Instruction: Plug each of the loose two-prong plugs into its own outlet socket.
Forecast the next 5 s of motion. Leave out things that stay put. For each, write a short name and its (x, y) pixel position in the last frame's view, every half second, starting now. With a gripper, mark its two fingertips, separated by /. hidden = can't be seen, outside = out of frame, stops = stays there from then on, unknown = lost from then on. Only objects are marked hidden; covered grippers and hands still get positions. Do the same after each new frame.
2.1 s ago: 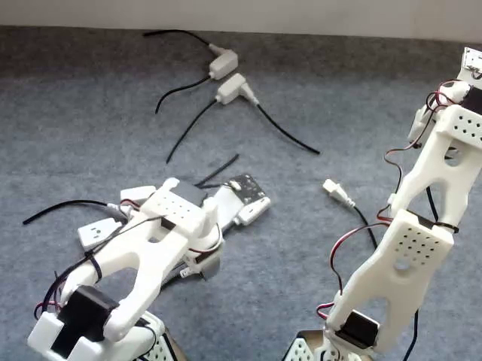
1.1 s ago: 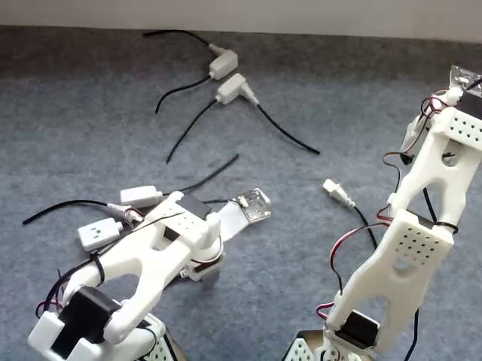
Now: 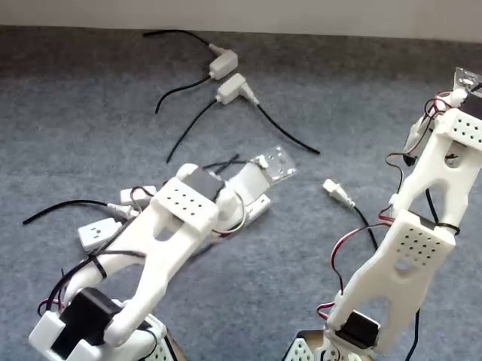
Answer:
white two-prong plug with black cord: hidden hidden hidden hidden (255, 178) (257, 185) (259, 191) (260, 191) (259, 181) (258, 180) (256, 184)
left gripper: (200, 232)/(210, 240) (233, 202)/(244, 211) (238, 190)/(253, 199) (243, 178)/(261, 188) (247, 173)/(267, 183) (251, 176)/(269, 189) (256, 179)/(271, 194) (257, 179)/(271, 195) (254, 174)/(270, 187) (252, 175)/(268, 186) (250, 180)/(264, 189)
right gripper: (409, 165)/(429, 169) (365, 143)/(386, 147) (357, 124)/(377, 128) (350, 105)/(369, 108) (335, 107)/(354, 108) (310, 139)/(327, 138) (285, 171)/(301, 167) (285, 179)/(301, 175) (324, 152)/(341, 150) (343, 167)/(360, 166) (351, 210)/(366, 210)

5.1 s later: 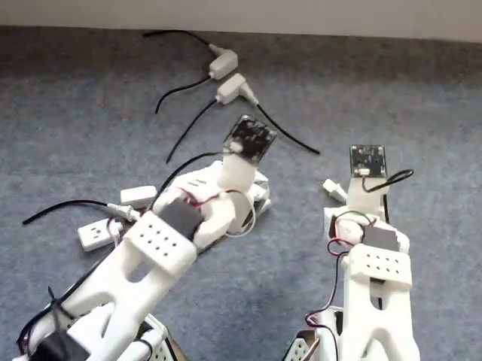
white outlet socket with black cord: (252, 211) (252, 211) (252, 211) (251, 213) (250, 216) (250, 216) (250, 217) (251, 218) (258, 203) (270, 138) hidden
left gripper: (250, 181)/(264, 190) (245, 189)/(257, 197) (245, 196)/(256, 203) (244, 202)/(255, 209) (242, 207)/(254, 213) (242, 206)/(254, 212) (242, 205)/(254, 211) (242, 209)/(254, 215) (249, 198)/(261, 204) (263, 124)/(275, 130) (278, 92)/(290, 99)
right gripper: (352, 218)/(368, 219) (349, 232)/(363, 233) (347, 237)/(361, 238) stops

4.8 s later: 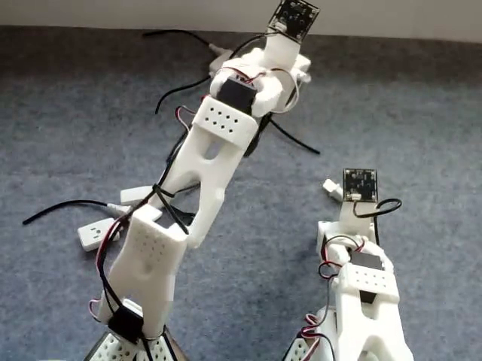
white two-prong plug with black cord: hidden hidden (291, 123) (290, 135) (289, 142) stops
white outlet socket with black cord: hidden (288, 102) (288, 111) (288, 121) (287, 128) stops
white outlet socket with black cord: (100, 234) (100, 234) (100, 234) (100, 234) (100, 234) (100, 234) (100, 234) (100, 234) (101, 234) (96, 217) (118, 194)
white two-prong plug with black cord: (124, 212) (124, 212) (124, 212) (124, 212) (124, 212) (124, 212) (124, 212) (124, 212) (124, 211) (124, 198) (125, 179)
left gripper: (276, 83)/(288, 89) (282, 104)/(293, 113) (279, 117)/(289, 134) (243, 80)/(264, 92) (185, 61)/(215, 73) (109, 92)/(138, 113) (81, 159)/(104, 184) (77, 214)/(97, 244) (80, 224)/(95, 254) (77, 211)/(89, 239) (97, 194)/(110, 217)

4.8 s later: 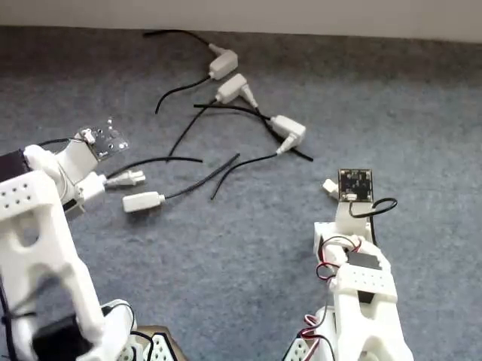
white outlet socket with black cord: (86, 191) (167, 199) (206, 216) (208, 233) (203, 237) (203, 238) (204, 238) (222, 249) (211, 251) (199, 249) (199, 249)
left gripper: (66, 189)/(78, 214) (143, 201)/(158, 222) (189, 217)/(209, 231) (191, 234)/(212, 245) (190, 240)/(213, 254) (170, 226)/(197, 238) (169, 228)/(194, 240) (189, 236)/(216, 251) (163, 232)/(191, 245) (131, 205)/(158, 218) (116, 167)/(142, 184)

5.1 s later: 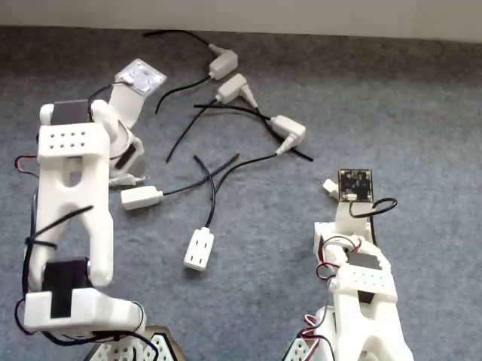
left gripper: (113, 159)/(139, 178) (111, 156)/(128, 177) (108, 152)/(118, 176) (111, 165)/(120, 185) (130, 167)/(136, 189) (127, 162)/(134, 186) (120, 162)/(127, 184) (120, 167)/(126, 189) (122, 174)/(128, 196) (120, 171)/(124, 184) (105, 153)/(110, 166)

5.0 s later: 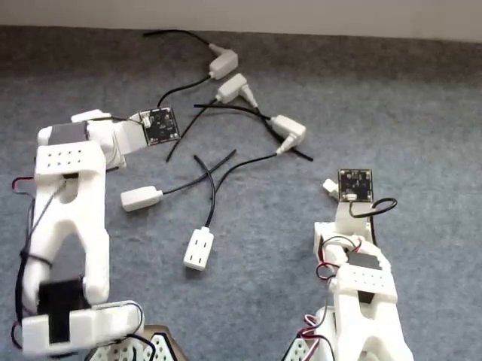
white two-prong plug with black cord: hidden hidden (189, 203) (225, 213) (229, 183) (233, 166) (240, 173) (242, 176) (237, 167) (231, 159) (213, 159)
left gripper: (105, 153)/(110, 166) (127, 165)/(131, 180) (185, 195)/(191, 212) (220, 205)/(231, 218) (221, 180)/(240, 184) (225, 161)/(246, 166) (229, 165)/(250, 173) (231, 169)/(251, 177) (229, 161)/(247, 168) (225, 155)/(240, 160) (207, 155)/(222, 159)
right gripper: (343, 240)/(357, 241) (343, 240)/(357, 241) (343, 240)/(357, 241) (343, 234)/(357, 235) (340, 210)/(356, 210) (303, 145)/(323, 142) (227, 157)/(252, 149) (233, 164)/(253, 157) (257, 159)/(275, 153) (290, 148)/(308, 143) (346, 177)/(362, 176)

